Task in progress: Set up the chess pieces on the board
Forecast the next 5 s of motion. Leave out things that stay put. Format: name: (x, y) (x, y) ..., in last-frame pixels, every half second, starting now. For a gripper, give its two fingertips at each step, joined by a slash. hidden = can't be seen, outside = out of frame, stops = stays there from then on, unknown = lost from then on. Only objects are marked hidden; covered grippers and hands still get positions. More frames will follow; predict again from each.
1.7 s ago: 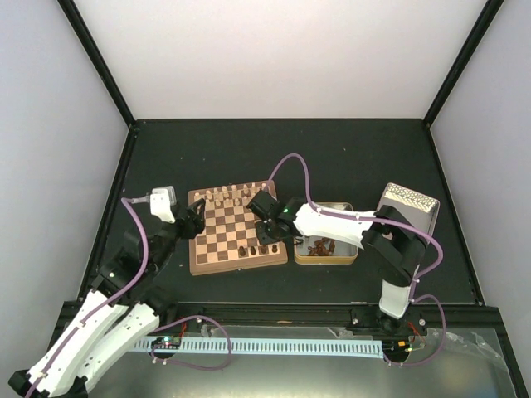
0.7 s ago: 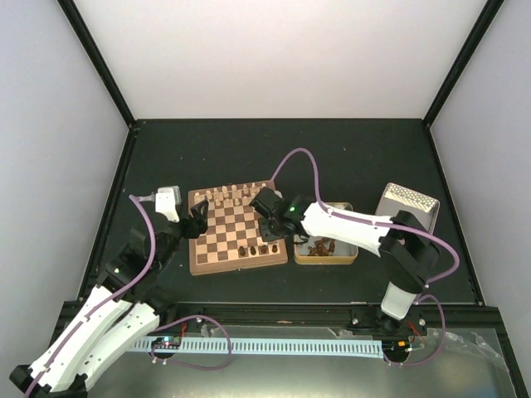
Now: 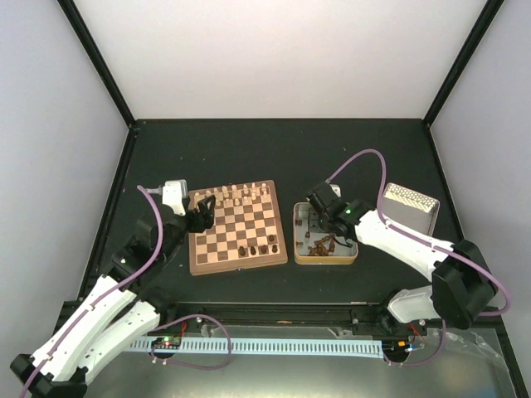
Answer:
left gripper: (214, 196)/(212, 210) (216, 193)/(214, 208) (217, 193)/(216, 207) (217, 193)/(215, 207) (207, 193)/(208, 208) (200, 193)/(201, 209) stops
right gripper: (312, 231)/(315, 223) (306, 236)/(309, 230) (304, 237)/(307, 232) (297, 228)/(299, 224) (274, 233)/(277, 229) (258, 240)/(260, 236) stops

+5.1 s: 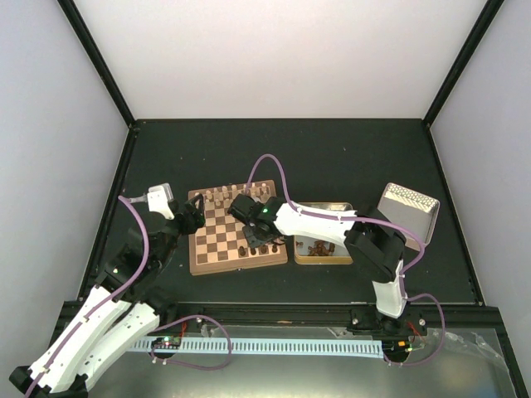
dark bishop: (332, 246) (332, 246) hidden hidden hidden (303, 217) (284, 221) (273, 228) (272, 228) hidden hidden
left gripper: (202, 194)/(202, 209) (208, 195)/(208, 210) (212, 195)/(212, 209) (215, 195)/(213, 209) (229, 197)/(228, 208) (254, 200)/(253, 207) (273, 212)/(271, 216) (276, 222)/(274, 225) (272, 223)/(271, 226) (226, 222)/(225, 226) (217, 238)/(215, 241)
right gripper: (257, 241)/(261, 236) (289, 230)/(292, 223) (315, 241)/(320, 234) (327, 248)/(331, 243) (320, 241)/(323, 237) (307, 228)/(310, 224) (283, 227)/(285, 223) (272, 233)/(274, 228) (271, 235)/(275, 227) (295, 232)/(294, 224) (308, 236)/(306, 225)

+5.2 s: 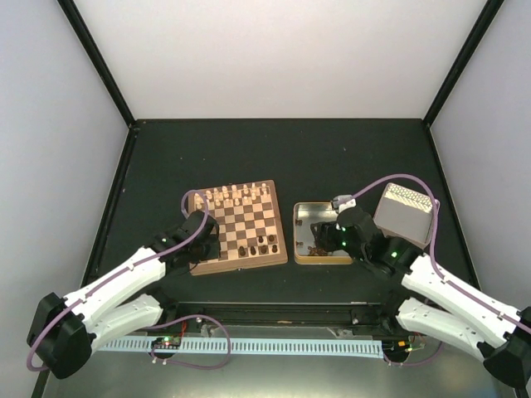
left gripper: (215, 245)/(212, 248) (218, 249)/(215, 252) (223, 251)/(219, 254) (228, 236)/(224, 246) (228, 208)/(224, 222) (235, 201)/(230, 216) (240, 203)/(235, 217) (225, 198)/(223, 214) (181, 182)/(185, 203) (148, 174)/(157, 200) (149, 178)/(156, 202)
right gripper: (314, 239)/(312, 226) (310, 237)/(308, 224) (307, 236)/(305, 224) (310, 238)/(308, 225) (323, 246)/(321, 236) (322, 250)/(323, 243) (320, 241)/(322, 236) (306, 226)/(308, 221) (255, 226)/(258, 222) (206, 250)/(209, 246) (198, 260)/(202, 256)

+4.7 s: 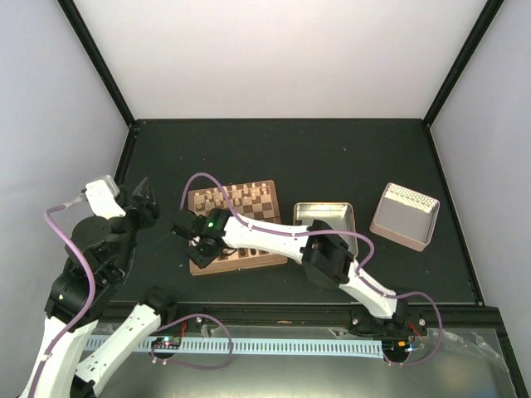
tall dark chess piece: hidden hidden hidden hidden (321, 242) (321, 242) hidden hidden (310, 202) (303, 211) (301, 209)
dark knight: hidden hidden hidden hidden (320, 235) hidden hidden hidden (304, 228) stops
left gripper: (147, 177)/(155, 201) (150, 179)/(158, 203) (159, 179)/(165, 203) (169, 180)/(172, 202) (178, 180)/(180, 201) (195, 179)/(195, 196) (202, 178)/(202, 194) (210, 180)/(209, 195) (252, 188)/(253, 193) (293, 192)/(293, 197) (304, 201)/(301, 210)
right gripper: (198, 260)/(202, 256) (198, 260)/(202, 255) (225, 248)/(229, 242) (252, 236)/(255, 229) (279, 223)/(281, 215) (305, 237)/(308, 229) (311, 239)/(314, 234) (307, 231)/(309, 227) (308, 208)/(310, 204) (300, 215)/(304, 211) (301, 213)/(304, 210)

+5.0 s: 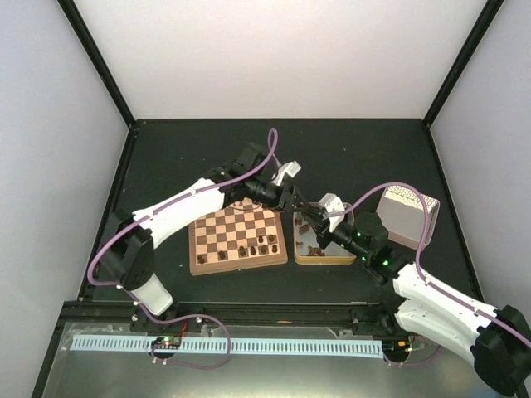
tall dark chess piece: (301, 209) (300, 210) hidden hidden hidden hidden hidden hidden hidden (233, 250) (233, 250)
left gripper: (305, 201)/(301, 211) (305, 207)/(302, 211) (267, 204)/(265, 209) (229, 215)/(226, 219) (223, 223)/(219, 226) (231, 238)/(227, 241) (234, 245)/(230, 248) (235, 247)/(231, 250) (235, 246)/(230, 249) (236, 235)/(231, 243) (238, 220)/(233, 232)
right gripper: (301, 213)/(304, 210) (300, 217)/(306, 210) (310, 213)/(325, 207) (311, 209)/(324, 208) (312, 208)/(323, 209) (311, 211)/(322, 211) (310, 212)/(321, 212) (310, 213)/(320, 213) (309, 213)/(320, 212) (307, 219)/(315, 215) (301, 232)/(303, 222)

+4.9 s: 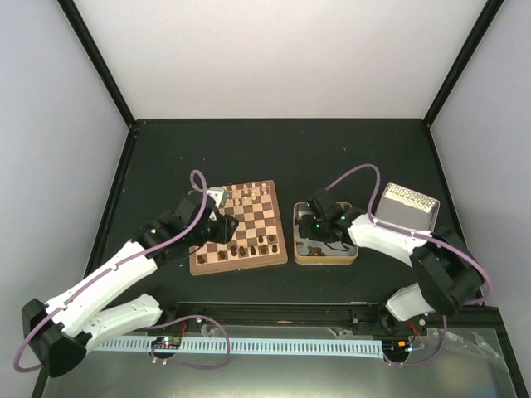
dark knight: hidden hidden hidden hidden (293, 204) (280, 220) (277, 226) (271, 225) (252, 222) hidden hidden
left gripper: (238, 221)/(232, 233) (240, 216)/(234, 229) (242, 214)/(236, 226) (248, 212)/(244, 222) (254, 201)/(262, 208) (272, 211)/(276, 217) (279, 219)/(278, 223) (273, 220)/(271, 223) (254, 217)/(253, 221) (229, 230)/(226, 234) (215, 245)/(211, 248)
right gripper: (301, 232)/(303, 222) (303, 231)/(305, 224) (304, 230)/(306, 225) (303, 219)/(306, 216) (293, 212)/(297, 208) (280, 226)/(283, 221) (276, 232)/(279, 228) (277, 234)/(282, 225) (279, 231)/(287, 217) (283, 226)/(286, 215) (287, 223)/(285, 216)

